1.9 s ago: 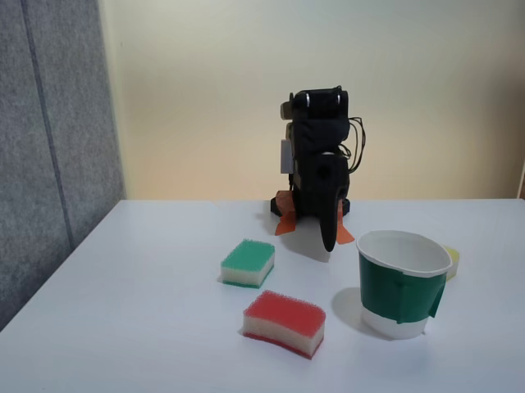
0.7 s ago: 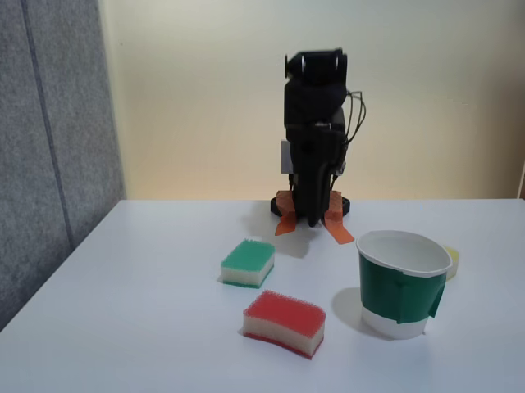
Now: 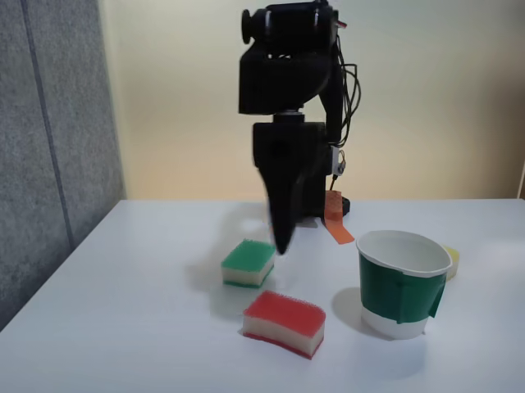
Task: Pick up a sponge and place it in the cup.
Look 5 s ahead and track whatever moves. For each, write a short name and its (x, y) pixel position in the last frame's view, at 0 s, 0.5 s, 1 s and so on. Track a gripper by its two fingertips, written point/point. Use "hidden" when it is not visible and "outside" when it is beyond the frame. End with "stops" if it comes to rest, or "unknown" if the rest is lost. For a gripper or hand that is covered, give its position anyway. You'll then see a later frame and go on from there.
red sponge: (284, 323) (284, 323) (284, 323) (284, 323) (285, 321) (291, 320) (299, 221) (384, 188) (415, 196) (422, 232) (413, 239)
black robot gripper: (281, 253)/(284, 248) (289, 295)/(292, 287) (281, 294)/(296, 266) (288, 329)/(304, 291) (282, 340)/(300, 308) (284, 328)/(293, 314) (291, 234)/(298, 222) (379, 201)/(378, 191) (412, 208)/(408, 196) (419, 223)/(404, 206) (393, 179)/(383, 166)

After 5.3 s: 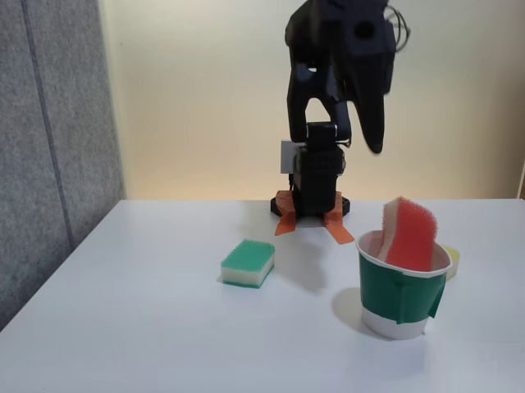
black robot gripper: (377, 153)/(370, 142) (351, 188)/(348, 179) (331, 223)/(330, 216) (326, 251)/(327, 246) (323, 251)/(324, 246) (327, 251)/(328, 246) stops

